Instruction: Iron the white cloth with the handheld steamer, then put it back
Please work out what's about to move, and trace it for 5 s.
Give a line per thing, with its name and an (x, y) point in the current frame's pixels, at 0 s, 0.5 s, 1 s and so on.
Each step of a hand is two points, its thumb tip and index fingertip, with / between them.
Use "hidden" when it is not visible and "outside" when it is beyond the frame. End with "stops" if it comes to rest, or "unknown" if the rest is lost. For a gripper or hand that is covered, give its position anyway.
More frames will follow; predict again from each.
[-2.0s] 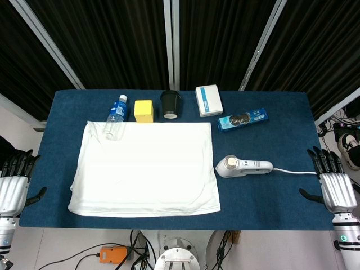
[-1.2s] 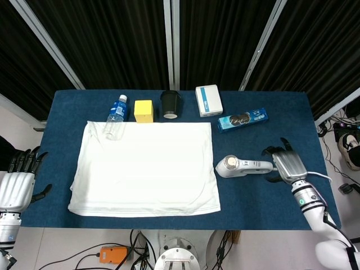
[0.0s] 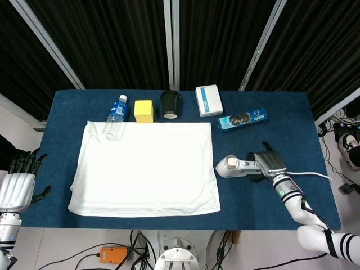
white handheld steamer: (242, 168) (242, 169) (243, 171) (246, 172) (248, 171) (249, 171) (243, 164) (223, 162) (211, 158) (195, 161) (186, 174)
left robot hand: (50, 186)/(47, 154) (51, 186)/(47, 154) (53, 186)/(49, 154) (54, 185)/(52, 154) (54, 186)/(51, 154) (57, 184)/(55, 152) (64, 180)/(64, 148) (110, 180)/(118, 156) (133, 179)/(139, 163) (136, 181)/(142, 168) (138, 181)/(143, 168)
right robot hand: (250, 179)/(248, 160) (249, 182)/(249, 163) (250, 185)/(251, 165) (252, 185)/(253, 167) (250, 178)/(253, 165) (250, 179)/(254, 166) (246, 175)/(248, 159) (229, 172)/(227, 155) (216, 166)/(214, 150) (199, 169)/(197, 153) (192, 182)/(188, 165)

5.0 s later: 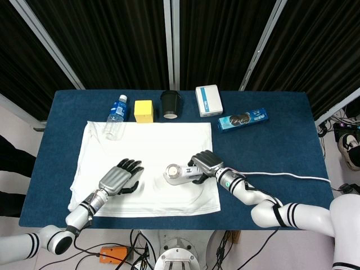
white handheld steamer: (186, 174) (184, 192) (200, 158) (204, 178) (210, 181) (215, 157) (214, 179) (229, 183) (250, 165) (247, 160) (247, 160)
left robot hand: (138, 181)/(143, 168) (137, 182)/(143, 168) (137, 182)/(143, 169) (137, 181)/(143, 168) (138, 181)/(143, 168) (138, 180)/(143, 167) (138, 180)/(143, 167) (136, 177)/(142, 162) (111, 161)/(116, 145) (94, 159)/(97, 143) (70, 160)/(70, 141)
right robot hand: (192, 182)/(188, 165) (195, 199)/(189, 182) (202, 166)/(201, 150) (210, 186)/(206, 170) (217, 190)/(213, 174) (218, 165)/(217, 150) (219, 187)/(215, 172) (235, 191)/(231, 176) (253, 175)/(253, 159) (257, 174)/(252, 145) (274, 170)/(275, 132)

